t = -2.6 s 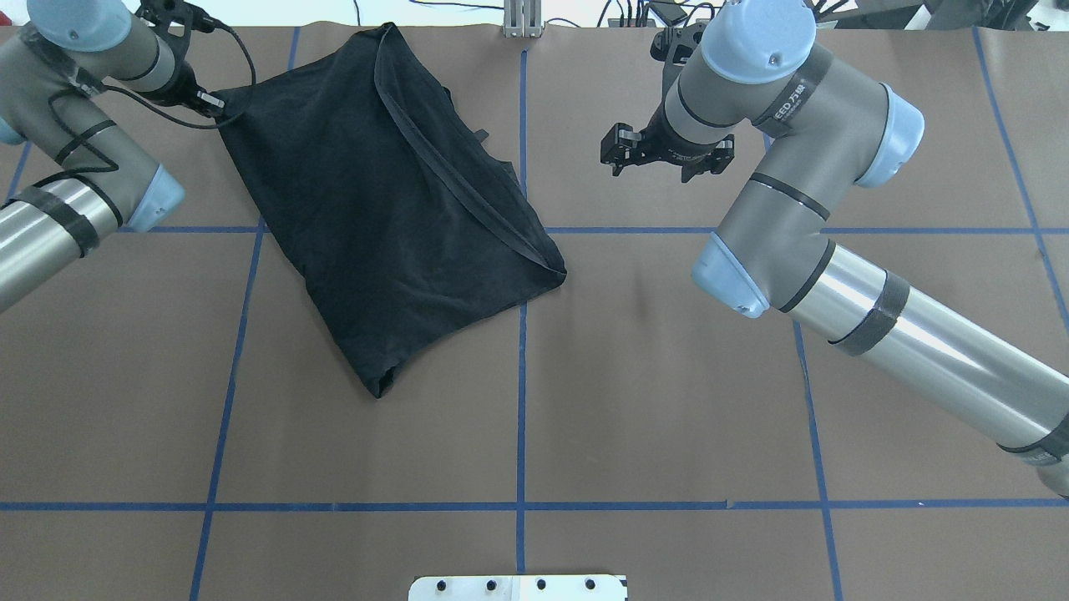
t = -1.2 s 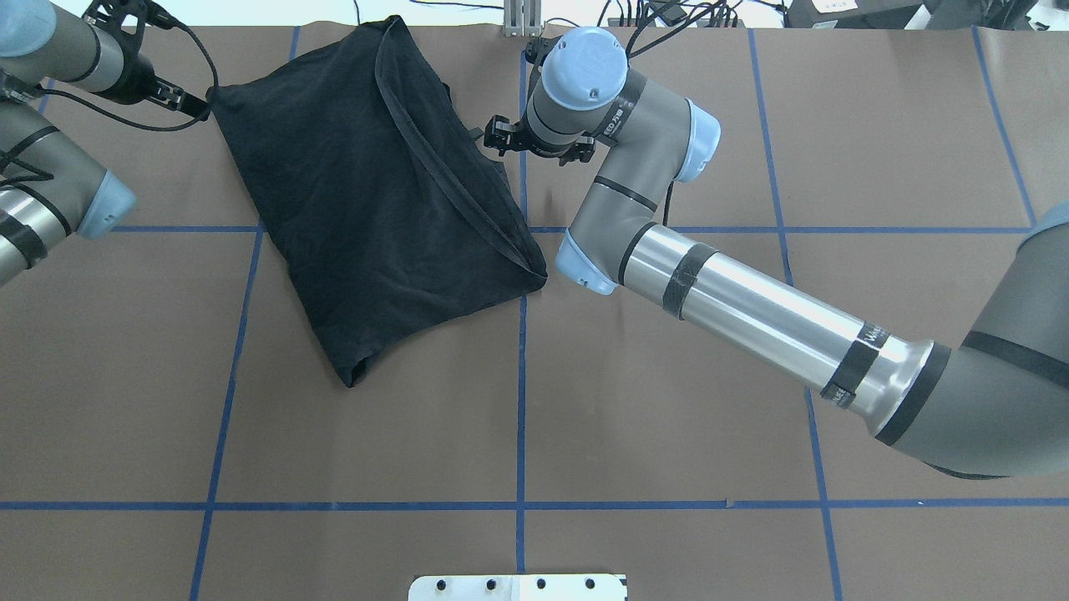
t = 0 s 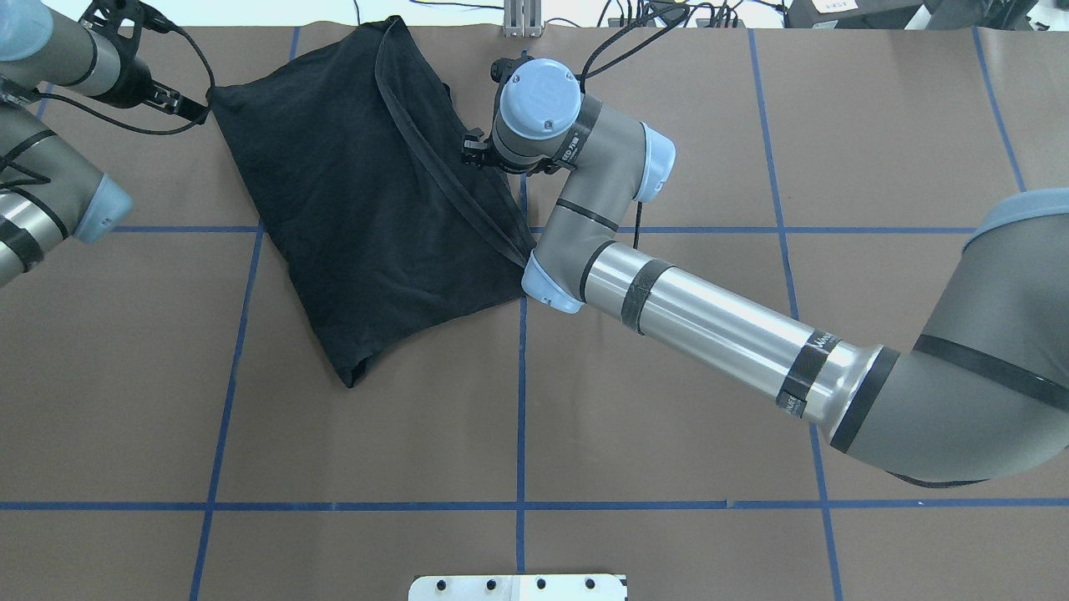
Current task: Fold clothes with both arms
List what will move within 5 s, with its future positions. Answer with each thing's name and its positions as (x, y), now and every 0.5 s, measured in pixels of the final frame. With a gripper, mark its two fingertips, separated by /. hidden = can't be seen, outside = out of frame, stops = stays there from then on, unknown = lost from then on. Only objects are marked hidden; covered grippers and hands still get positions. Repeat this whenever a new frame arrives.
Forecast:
black shirt: (369, 199) (369, 199) (369, 199) (369, 199) (374, 203) (386, 213) (397, 224) (433, 250) (461, 267) stops
robot's right gripper: (483, 167)/(525, 172) (484, 171)/(519, 175) (483, 176)/(515, 179) (485, 176)/(505, 178) (486, 183)/(488, 183) (479, 189)/(480, 189) (515, 236)/(516, 236) (568, 283)/(569, 283) (571, 292)/(582, 292) (529, 291)/(587, 292) (526, 350)/(588, 336)

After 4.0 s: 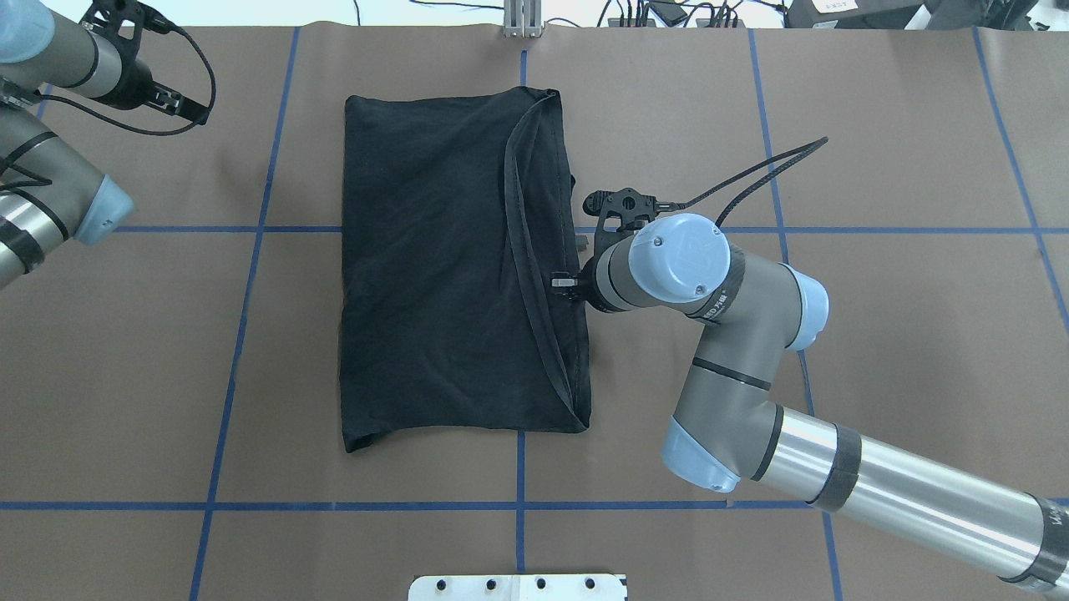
black shirt: (461, 267) (461, 267) (461, 267) (461, 267) (461, 267) (461, 267) (461, 267) (477, 276) (491, 289) stops
robot's left gripper: (151, 94)/(203, 118) (151, 94)/(203, 117) (150, 95)/(203, 118) (150, 94)/(202, 118) (150, 95)/(203, 118) (150, 95)/(203, 118) (151, 95)/(203, 118) (151, 94)/(203, 118) (153, 93)/(205, 117) (165, 114)/(217, 129) (211, 211)/(262, 213)
robot's right gripper: (573, 292)/(581, 293) (532, 288)/(589, 290) (524, 345)/(587, 332) (542, 394)/(588, 371) (555, 395)/(578, 381) (563, 390)/(569, 387) (571, 384)/(571, 384) (622, 402)/(622, 402) (624, 415)/(631, 412) (604, 349)/(660, 334) (622, 291)/(687, 280)

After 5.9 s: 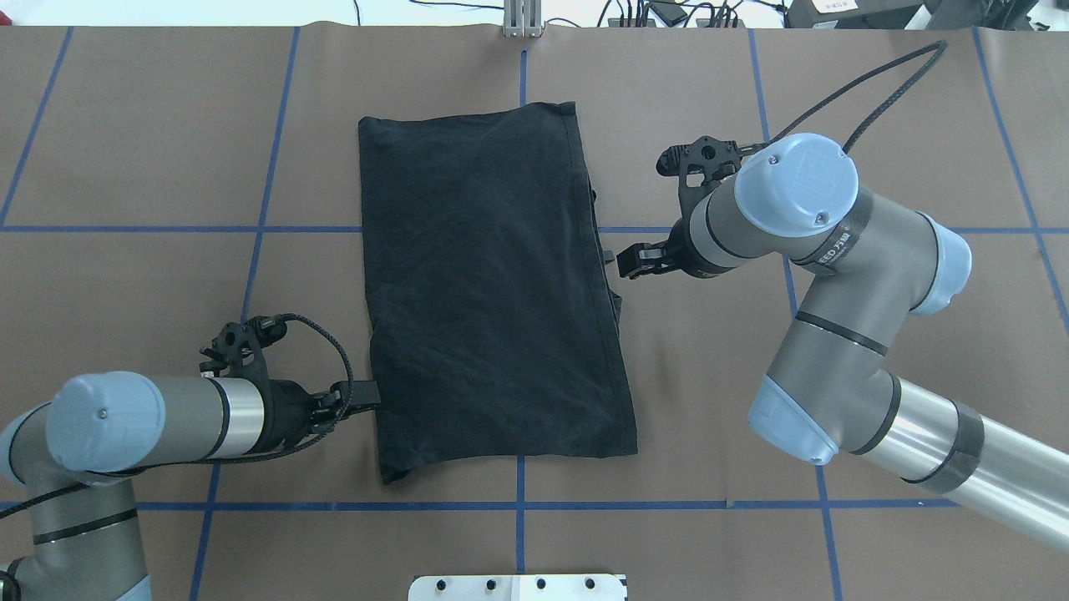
robot's left gripper: (331, 415)/(382, 396) (363, 444)/(412, 422) (379, 461)/(422, 441) (378, 461)/(419, 442) (393, 456)/(410, 448) (399, 451)/(401, 451) stops
robot's right gripper: (632, 273)/(695, 264) (633, 270)/(696, 262) (632, 270)/(695, 262) (631, 270)/(693, 262) (630, 270)/(693, 262) (626, 273)/(688, 268) (587, 281)/(646, 281) (575, 301)/(627, 302) (581, 311)/(625, 311) (587, 312)/(619, 312) (600, 311)/(604, 311)

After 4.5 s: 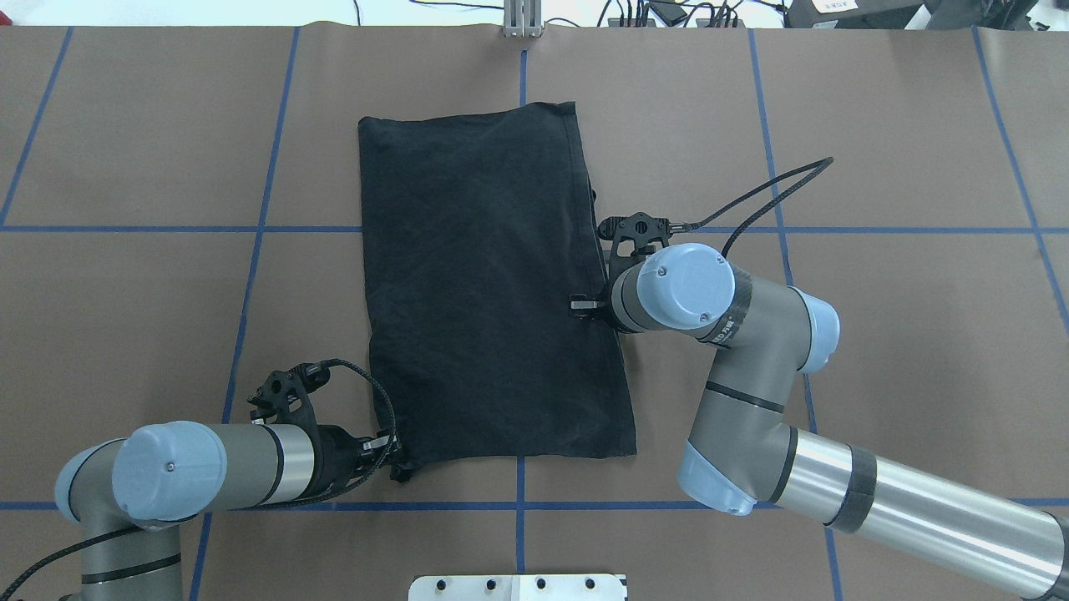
black shirt: (491, 289) (493, 289) (505, 308) (523, 332) (538, 353) (545, 319) (549, 281) (548, 249) (545, 216) (547, 193) (554, 178)
robot's left gripper: (401, 453)/(403, 452) (401, 453)/(403, 452) (401, 455)/(403, 455) (389, 471)/(391, 470) (394, 483)/(395, 482) (406, 414)/(408, 413) (449, 295)/(450, 294) (452, 188)/(454, 187) (449, 121)/(451, 120) (453, 95)/(455, 95) (467, 81)/(469, 81)
robot's right gripper: (587, 312)/(619, 312) (600, 311)/(604, 311) (606, 335)/(610, 335) (631, 398)/(635, 397) (636, 414)/(641, 414) (644, 379)/(648, 378) (627, 307)/(631, 307) (620, 240)/(625, 241) (631, 204)/(635, 205) (632, 196)/(636, 196) (644, 180)/(648, 180)

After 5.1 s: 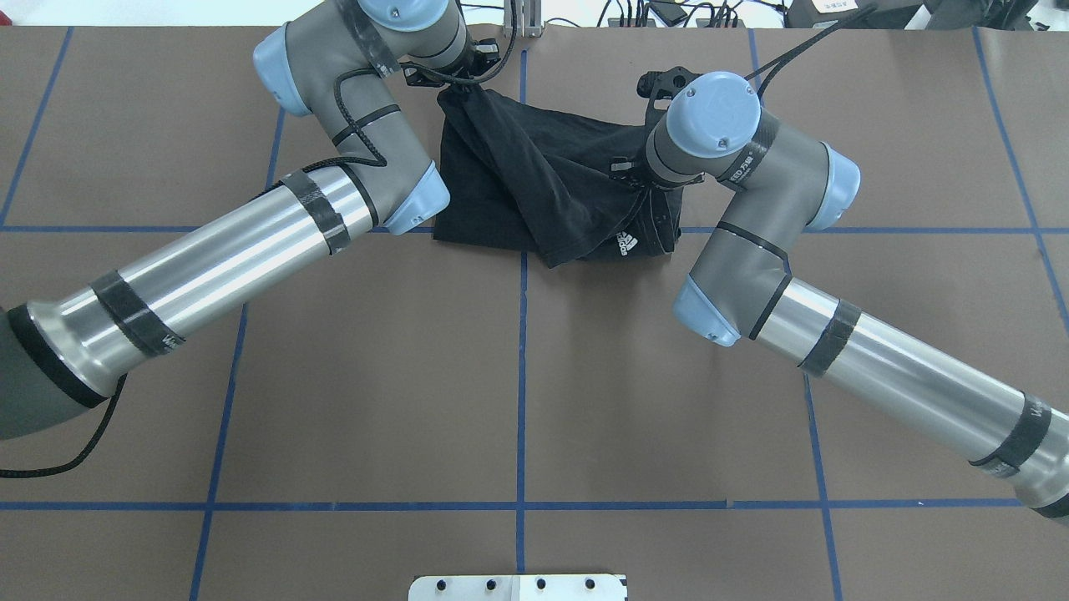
black shirt: (555, 177) (573, 171) stops
robot's left gripper: (470, 81)/(472, 80) (470, 74)/(503, 60) (421, 82)/(477, 70) (353, 112)/(407, 112) (341, 120)/(393, 121) (338, 122)/(390, 123) (338, 121)/(391, 122) (339, 120)/(392, 121) (341, 118)/(395, 119) (333, 122)/(386, 123) (326, 121)/(379, 122)
robot's right gripper: (647, 178)/(651, 178) (656, 156)/(662, 156) (622, 121)/(671, 125) (567, 150)/(627, 151) (531, 211)/(587, 202) (530, 219)/(566, 211) (523, 203)/(523, 203) (549, 169)/(549, 169) (583, 114)/(583, 114) (563, 63)/(563, 63) (546, 63)/(546, 63)

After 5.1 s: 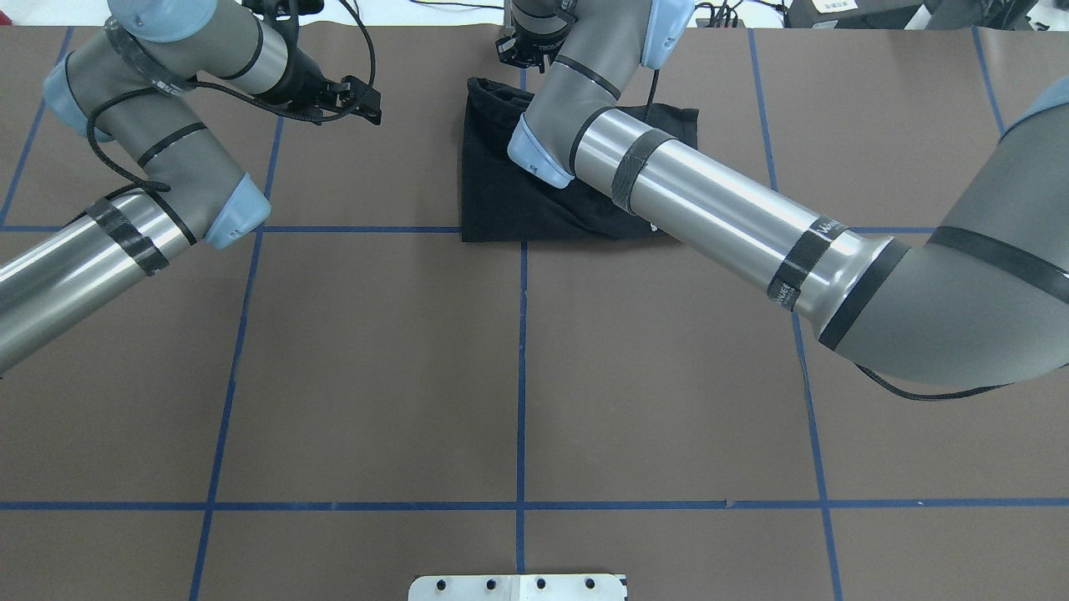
black shirt: (575, 169) (575, 169) (575, 169) (575, 169) (575, 169) (575, 169) (575, 169) (576, 167) (586, 157) stops
robot's left gripper: (323, 119)/(377, 120) (253, 110)/(311, 119) (130, 117)/(190, 139) (68, 113)/(128, 140) stops
robot's right gripper: (544, 67)/(548, 66) (563, 109)/(603, 102) (656, 150)/(718, 138) (654, 167)/(716, 151) (601, 162)/(653, 143) (607, 169)/(645, 157) (625, 155)/(625, 155) (646, 126)/(647, 126) (659, 82)/(660, 82) (682, 68)/(698, 63) (635, 58)/(688, 49)

